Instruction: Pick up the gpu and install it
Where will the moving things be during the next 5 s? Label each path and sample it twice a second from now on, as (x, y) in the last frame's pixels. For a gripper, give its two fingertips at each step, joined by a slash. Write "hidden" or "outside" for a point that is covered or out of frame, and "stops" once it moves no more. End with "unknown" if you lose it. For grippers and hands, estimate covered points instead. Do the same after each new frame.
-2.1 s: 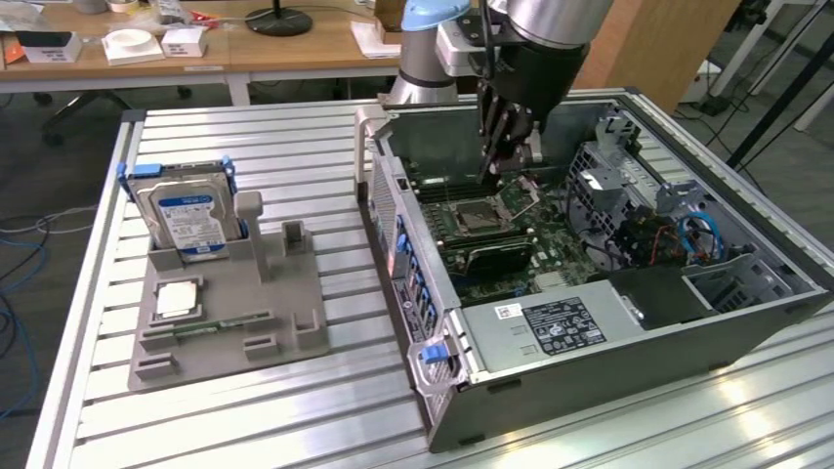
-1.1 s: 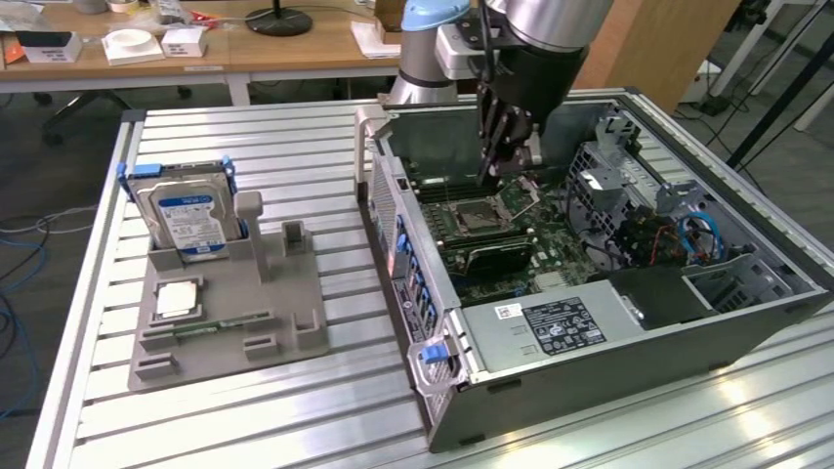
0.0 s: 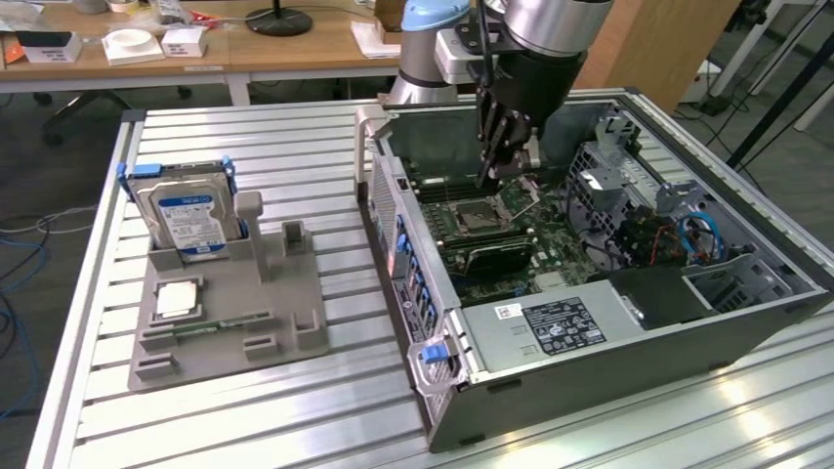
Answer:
gripper: (485, 185)/(486, 185) (485, 185)/(486, 186) (485, 185)/(486, 186) (484, 187)/(485, 187) (478, 191)/(478, 191) (470, 196)/(470, 197) (466, 200)/(466, 200) (458, 204)/(458, 205) (451, 211)/(451, 212) (450, 219)/(450, 219) (451, 229)/(451, 229)

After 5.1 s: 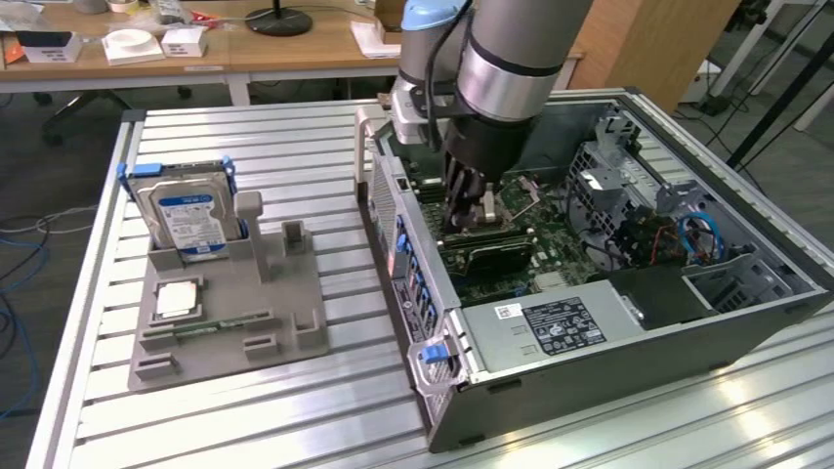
gripper: (450, 230)/(451, 231) (445, 234)/(445, 234) (441, 237)/(441, 238) (436, 239)/(436, 239) stops

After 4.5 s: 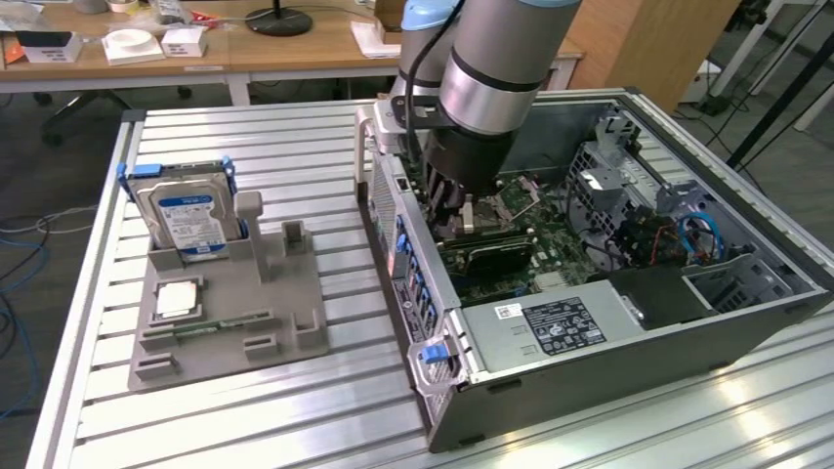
gripper: (431, 239)/(431, 240) (431, 239)/(431, 239) (431, 238)/(431, 238) (431, 237)/(431, 237) (431, 236)/(431, 237) (429, 237)/(429, 237) (429, 239)/(429, 239) (430, 242)/(430, 242) (431, 242)/(431, 242) (442, 240)/(442, 240) (455, 238)/(455, 239)

